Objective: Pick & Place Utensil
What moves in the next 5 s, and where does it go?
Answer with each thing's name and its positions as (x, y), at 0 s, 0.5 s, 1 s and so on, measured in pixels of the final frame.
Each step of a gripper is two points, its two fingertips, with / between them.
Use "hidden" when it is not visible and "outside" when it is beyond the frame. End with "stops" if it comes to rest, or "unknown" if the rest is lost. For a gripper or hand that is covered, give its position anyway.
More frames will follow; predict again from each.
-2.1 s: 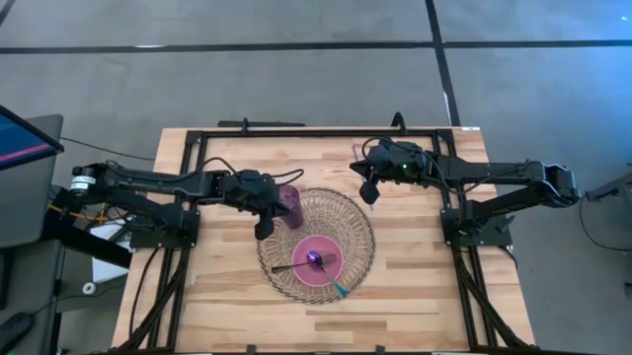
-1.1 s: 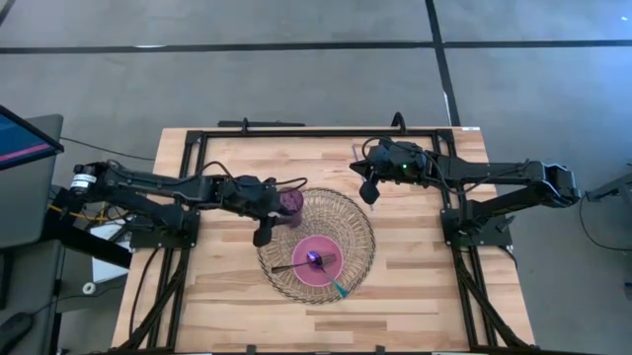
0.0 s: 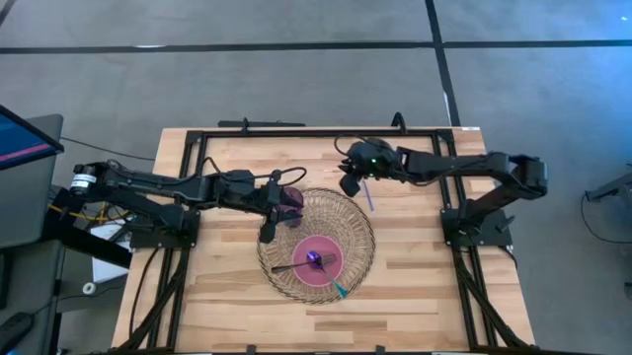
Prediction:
purple straw: (363, 177) (363, 177) (363, 177) (363, 177) (363, 177) (363, 177) (363, 177) (360, 180) (357, 181) (352, 177) (346, 173)
robot's right gripper: (338, 166)/(341, 162) (339, 162)/(345, 156) (353, 161)/(358, 157) (361, 173)/(367, 170) (364, 180)/(369, 176) (364, 184)/(369, 181) (360, 186)/(366, 182) (359, 189)/(365, 186) (359, 184)/(362, 182) (359, 180)/(359, 180) (348, 175)/(348, 175)

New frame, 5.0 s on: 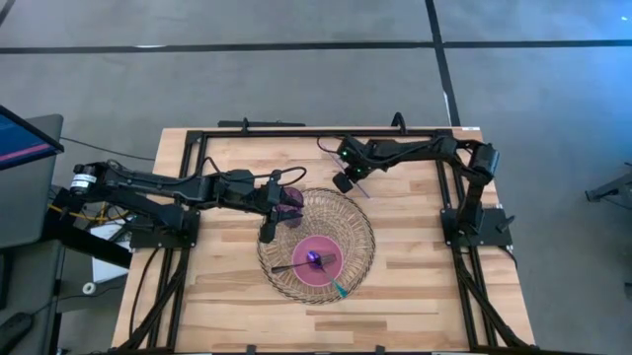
purple straw: (346, 173) (337, 160) (329, 165) (322, 176) (320, 174) stops
robot's left gripper: (304, 207)/(303, 215) (304, 206)/(303, 214) (304, 203)/(303, 211) (303, 193)/(304, 201) (306, 183)/(307, 191) (305, 166)/(307, 174) (306, 162)/(308, 170) (305, 157)/(307, 164) (305, 155)/(307, 162) (306, 159)/(307, 161) (307, 161)/(307, 162)
robot's right gripper: (348, 175)/(348, 175) (341, 165)/(341, 165) (339, 170)/(339, 170) (332, 183)/(332, 183) (330, 182)/(330, 182) (327, 180)/(327, 180) (327, 180)/(327, 180) (325, 179)/(325, 179) (325, 181)/(325, 181) (324, 185)/(324, 185) (326, 183)/(328, 180)

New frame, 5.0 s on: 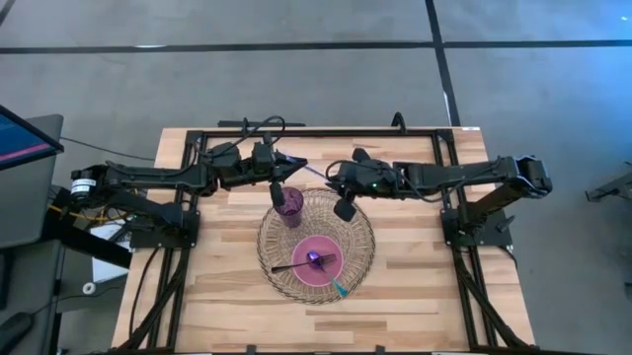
purple straw: (317, 173) (306, 170) (295, 168) (284, 166) (275, 175) (276, 184) (286, 194) (293, 201) stops
robot's left gripper: (307, 161)/(307, 162) (308, 166)/(308, 166) (292, 163)/(292, 163) (279, 155)/(279, 155) (271, 161)/(271, 161) (276, 173)/(277, 173) (295, 187)/(295, 188) (301, 193)/(301, 194) stops

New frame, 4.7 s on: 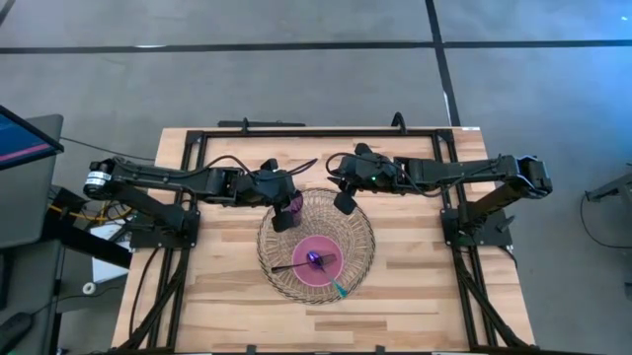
robot's left gripper: (300, 193)/(301, 194) (301, 191)/(301, 192) (301, 189)/(302, 191) (301, 188)/(302, 193) (305, 184)/(307, 190) (309, 183)/(310, 189) (293, 167)/(295, 173) (259, 160)/(261, 166) (235, 165)/(236, 171) (228, 171)/(230, 177) (231, 173)/(233, 179)
robot's right gripper: (329, 177)/(331, 172) (329, 177)/(331, 172) (329, 177)/(331, 172) (329, 177)/(331, 172) (329, 177)/(331, 172) (328, 176)/(330, 172) (328, 176)/(330, 171) (325, 171)/(326, 166) (333, 171)/(335, 165) (356, 167)/(358, 162) (379, 168)/(381, 163)

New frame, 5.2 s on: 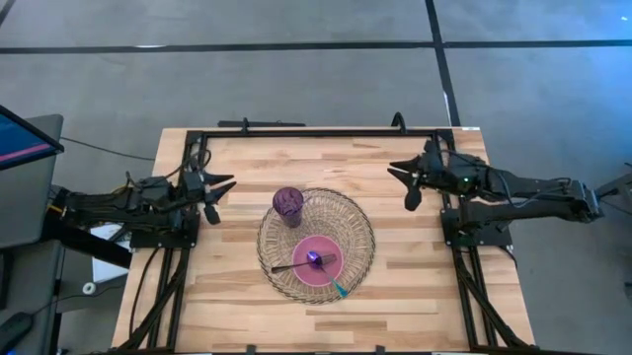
robot's left gripper: (234, 176)/(236, 182) (238, 179)/(240, 184) (238, 179)/(240, 184) (246, 195)/(247, 201) (251, 200)/(252, 205) (253, 200)/(253, 205) stops
robot's right gripper: (387, 168)/(389, 164) (399, 171)/(401, 167) (409, 175)/(410, 170) stops

